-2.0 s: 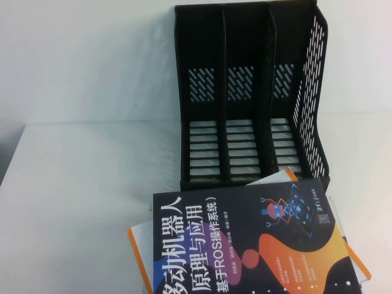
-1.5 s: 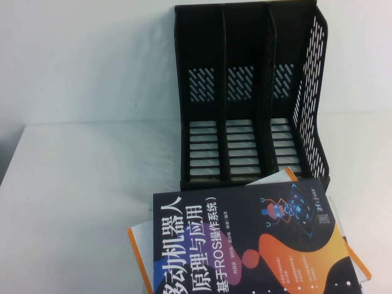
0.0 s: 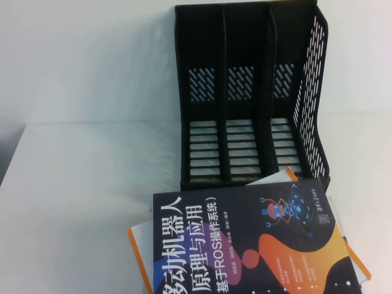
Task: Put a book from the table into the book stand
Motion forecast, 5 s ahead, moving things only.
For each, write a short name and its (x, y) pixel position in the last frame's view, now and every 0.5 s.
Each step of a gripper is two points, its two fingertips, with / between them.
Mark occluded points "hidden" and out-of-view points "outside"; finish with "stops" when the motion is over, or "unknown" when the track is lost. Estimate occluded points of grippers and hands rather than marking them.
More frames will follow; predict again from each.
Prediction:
dark book with colorful robot cover: (248, 249) (248, 249) (248, 249) (248, 249) (248, 249) (240, 249) (196, 250) (183, 249) (183, 250) (170, 225) (155, 146)
robot's left gripper: outside outside outside (46, 239)/(46, 239) (93, 236)/(93, 236) (81, 244)/(81, 244) (80, 262)/(95, 246) (99, 267)/(116, 244) (114, 257)/(118, 248) (104, 225)/(107, 221) (81, 101)/(87, 97)
robot's right gripper: outside outside outside outside (372, 246)/(372, 246) (339, 252)/(339, 252) (294, 264)/(294, 264) (280, 261)/(280, 261) (280, 260)/(280, 260) (285, 250)/(285, 250) (338, 186)/(338, 186)

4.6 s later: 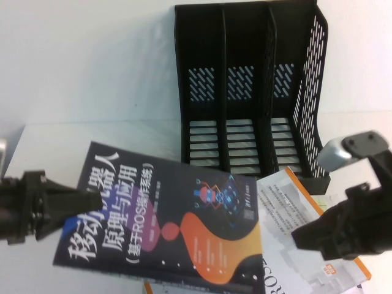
dark book with colorful robot cover: (167, 219) (152, 128) (149, 56) (186, 64) (208, 81) (198, 82) (183, 81) (181, 90) (182, 104) (193, 105) (205, 106)
robot's left gripper: (99, 209)/(101, 205) (84, 58)/(91, 54) outside outside (218, 13)/(227, 11) (203, 17)/(212, 16) (175, 11)/(184, 11) (167, 31)/(174, 30) (172, 47)/(181, 46) (147, 25)/(150, 25) (103, 30)/(104, 30)
robot's right gripper: (293, 239)/(293, 239) (339, 190)/(339, 190) (346, 195)/(346, 195) (350, 202)/(350, 202) (352, 199)/(352, 199) (353, 201)/(353, 201) (354, 202)/(354, 202) (355, 202)/(355, 202) (357, 201)/(357, 201) (361, 200)/(361, 200) outside

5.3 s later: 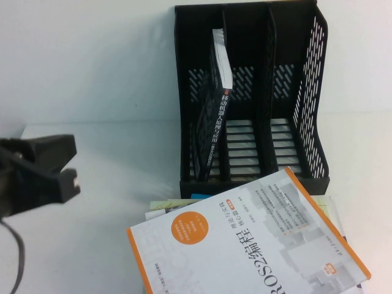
robot's left gripper: (77, 140)/(78, 140) (77, 188)/(77, 188) (35, 190)/(35, 190) outside outside stops

